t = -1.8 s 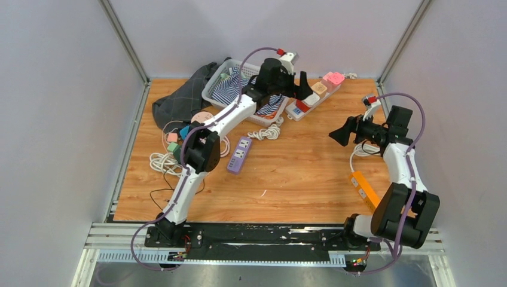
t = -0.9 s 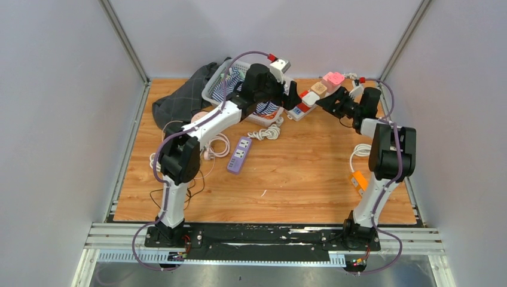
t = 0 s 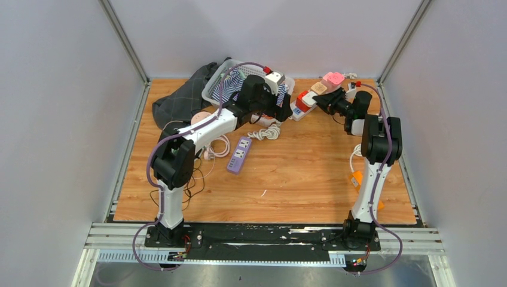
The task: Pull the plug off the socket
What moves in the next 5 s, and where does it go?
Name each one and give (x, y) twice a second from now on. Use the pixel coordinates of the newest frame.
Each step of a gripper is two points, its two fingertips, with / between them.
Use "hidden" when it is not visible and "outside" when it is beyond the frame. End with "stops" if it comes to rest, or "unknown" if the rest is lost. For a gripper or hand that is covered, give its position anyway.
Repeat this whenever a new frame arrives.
white power strip with coloured cube adapters: (315, 98) (315, 99) (315, 108) (315, 123) (315, 133) stops
white square plug: (310, 98) (310, 101) (310, 111) (311, 127) (310, 138) stops
robot's left gripper: (276, 103)/(293, 113) (275, 103)/(292, 113) (275, 106)/(292, 116) (279, 110)/(294, 122) (279, 126)/(292, 140) (278, 130)/(291, 145) (281, 143)/(291, 166) (273, 150)/(285, 173) (282, 147)/(297, 164) (291, 141)/(306, 156) (288, 142)/(305, 154)
robot's right gripper: (312, 97)/(313, 100) (313, 99)/(314, 101) (315, 108)/(315, 110) (316, 125)/(316, 127) (312, 144)/(314, 148) (319, 142)/(324, 149) (332, 147)/(348, 136) (330, 153)/(345, 140) stops

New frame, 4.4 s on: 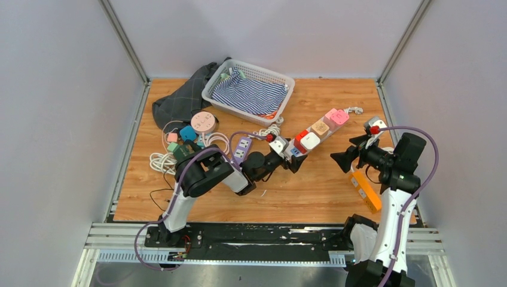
white power strip with coloured cube adapters: (315, 136) (315, 136) (315, 136) (316, 136) (316, 143) (316, 162) (318, 169) (320, 173) stops
white square plug: (310, 141) (310, 141) (310, 141) (310, 141) (311, 149) (309, 168) (311, 176) (318, 183) stops
robot's left gripper: (292, 139)/(307, 154) (287, 143)/(304, 155) (285, 146)/(302, 156) (287, 147)/(303, 157) (288, 156)/(303, 166) (286, 178)/(301, 187) (289, 188)/(305, 197) (287, 187)/(306, 198) (274, 188)/(294, 202) (265, 186)/(282, 204) (269, 187)/(285, 206)
robot's right gripper: (331, 153)/(349, 140) (332, 153)/(349, 140) (332, 153)/(349, 140) (332, 154)/(349, 140) (332, 153)/(350, 140) (332, 155)/(349, 140) (329, 165)/(345, 147) (324, 181)/(335, 157) (319, 206)/(325, 179) (319, 203)/(324, 179) (321, 199)/(325, 176)

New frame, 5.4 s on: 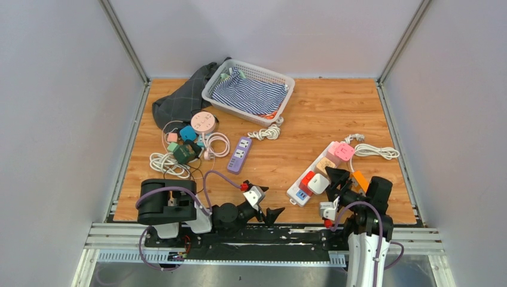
white square plug: (318, 183) (317, 183) (316, 182) (315, 181) (315, 179) (315, 178) (315, 176) (315, 174) stops
robot's left gripper: (270, 188)/(285, 207) (271, 189)/(286, 208) (273, 189)/(287, 209) (287, 186)/(301, 208) (301, 181)/(313, 201) (309, 176)/(318, 190) (312, 177)/(318, 186) (312, 176)/(315, 179) stops
robot's right gripper: (324, 184)/(325, 168) (324, 181)/(326, 166) (322, 183)/(324, 169) (317, 185)/(318, 173) (318, 179)/(320, 169) (317, 179)/(320, 169) (317, 179)/(320, 169) (318, 178)/(322, 165) (323, 176)/(331, 160) (322, 177)/(322, 176) (316, 182)/(317, 181)

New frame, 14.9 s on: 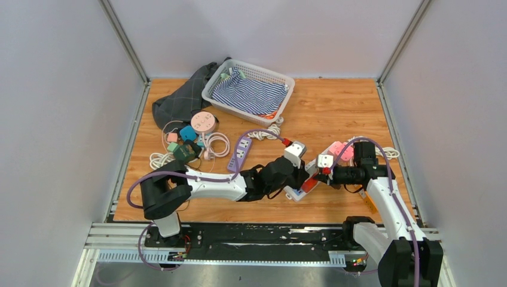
white square plug: (310, 167) (310, 167) (310, 167) (310, 167) (310, 167) (310, 167) (310, 167) (310, 167) (303, 160) (284, 161) (259, 159)
robot's left gripper: (305, 172)/(308, 174) (305, 173)/(308, 175) (304, 173)/(307, 176) (305, 172)/(307, 174) (304, 173)/(307, 175) (304, 173)/(307, 175) (304, 172)/(307, 174) (304, 172)/(306, 174) (298, 160)/(301, 161) (286, 164)/(289, 166) (255, 163)/(258, 165)
robot's right gripper: (314, 179)/(314, 179) (313, 180)/(313, 179) (313, 180)/(313, 180) (313, 180)/(313, 179) (313, 180)/(313, 180) (312, 180)/(312, 180) (312, 180)/(312, 180) (312, 180)/(312, 180) (312, 180)/(312, 180) (313, 182)/(313, 177) (314, 191)/(315, 178)

